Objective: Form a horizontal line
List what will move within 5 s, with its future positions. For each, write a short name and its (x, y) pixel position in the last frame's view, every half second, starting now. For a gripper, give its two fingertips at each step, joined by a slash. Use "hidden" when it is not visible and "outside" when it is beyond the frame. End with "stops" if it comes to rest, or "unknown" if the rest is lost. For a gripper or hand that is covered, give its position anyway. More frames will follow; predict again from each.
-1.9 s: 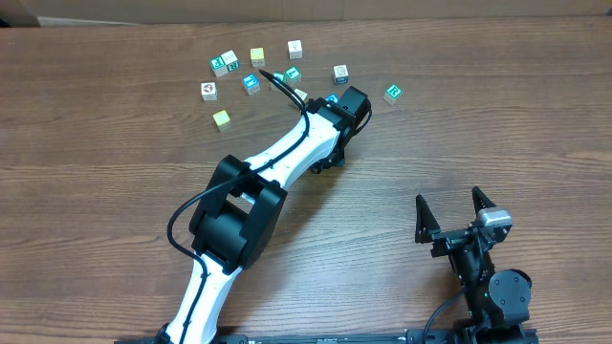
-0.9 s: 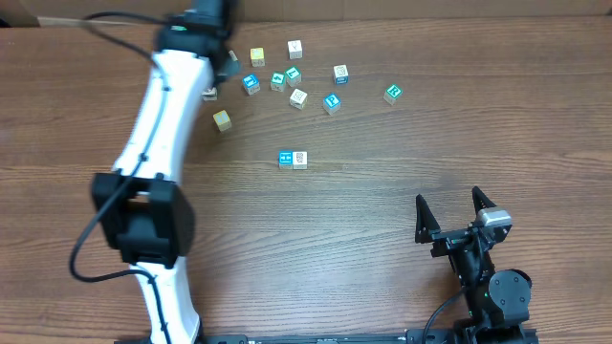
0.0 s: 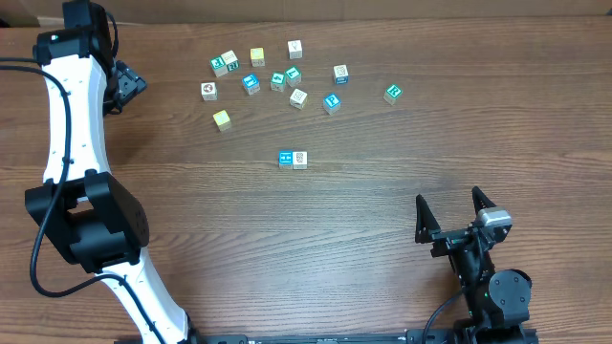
robot's right gripper: (422, 197)/(470, 189) (422, 197)/(470, 189) (422, 197)/(470, 189) (422, 197)/(470, 189) (422, 197)/(470, 189) (422, 197)/(470, 189) (422, 197)/(470, 189) (422, 197)/(470, 189) (422, 197)/(470, 189) (422, 197)/(470, 189) (411, 206)/(454, 195)

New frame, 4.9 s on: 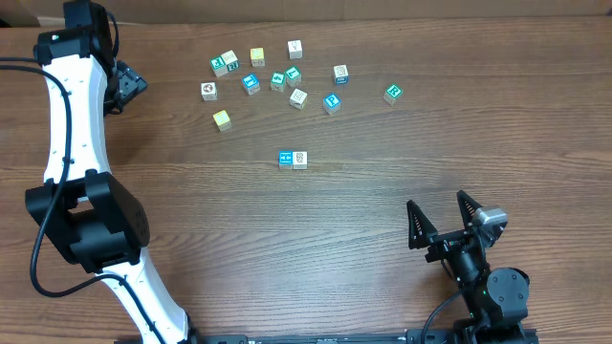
robot's right gripper: (412, 203)/(456, 193) (436, 193)/(487, 179) (437, 144)/(494, 137) (414, 124)/(467, 123) (410, 124)/(462, 125) (408, 128)/(458, 129) (408, 129)/(458, 131) (406, 131)/(456, 133) (406, 131)/(456, 133) (425, 131)/(436, 132) (417, 130)/(446, 132)

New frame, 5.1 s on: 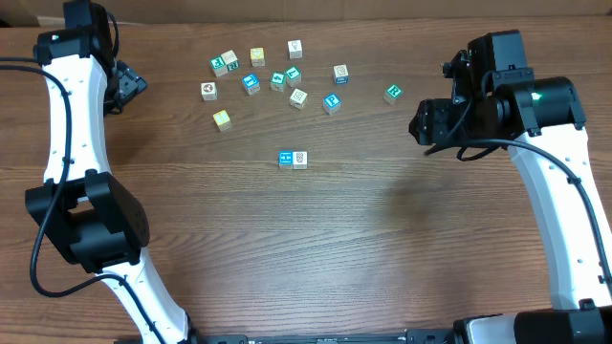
robot's right gripper: (414, 130)/(449, 132) (408, 128)/(454, 130) (407, 122)/(457, 124) (392, 129)/(428, 130) (350, 101)/(384, 96) (334, 90)/(361, 80) (323, 103)/(344, 93) (327, 106)/(337, 101) (334, 105)/(340, 102) (351, 130)/(358, 129) (331, 150)/(338, 149)

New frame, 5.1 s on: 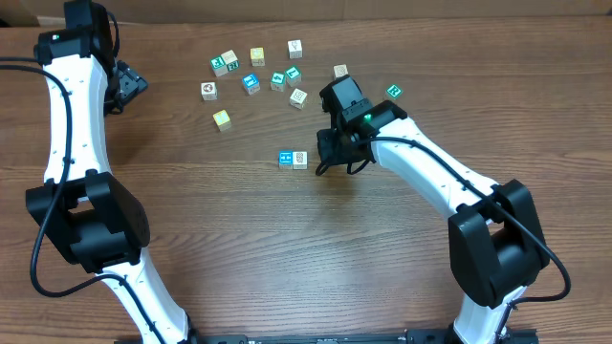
robot's right gripper: (329, 154)/(337, 153) (328, 157)/(337, 156) (325, 155)/(337, 153) (348, 162)/(348, 162) (340, 174)/(340, 174) (339, 177)/(339, 177) (331, 178)/(332, 178) (328, 174)/(329, 174) (328, 172)/(331, 171) (355, 155)/(362, 154) (358, 156)/(365, 155)

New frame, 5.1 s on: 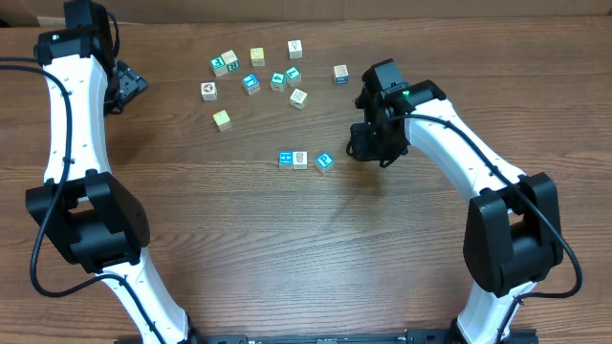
robot's right gripper: (358, 156)/(365, 156) (358, 159)/(366, 158) (360, 152)/(360, 152) (355, 141)/(355, 141) (341, 174)/(341, 174) (336, 173)/(336, 173) (334, 171)/(334, 171) (332, 171)/(332, 171) (327, 169)/(327, 169) (325, 173)/(325, 173) (340, 136)/(340, 136)

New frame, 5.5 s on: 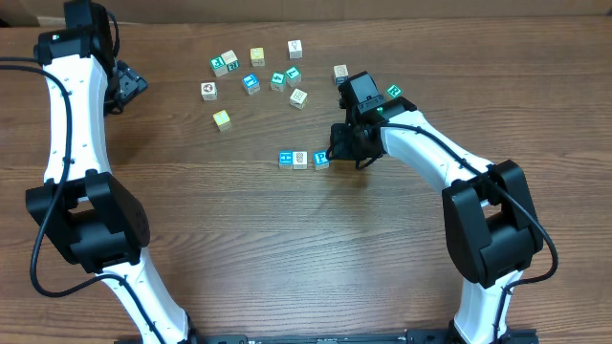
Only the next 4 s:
robot's right gripper: (341, 152)/(341, 152) (342, 158)/(342, 158) (335, 164)/(335, 164) (329, 168)/(329, 168) (327, 159)/(327, 159) (326, 156)/(326, 156) (338, 139)/(338, 139) (322, 124)/(322, 124) (319, 135)/(319, 135)

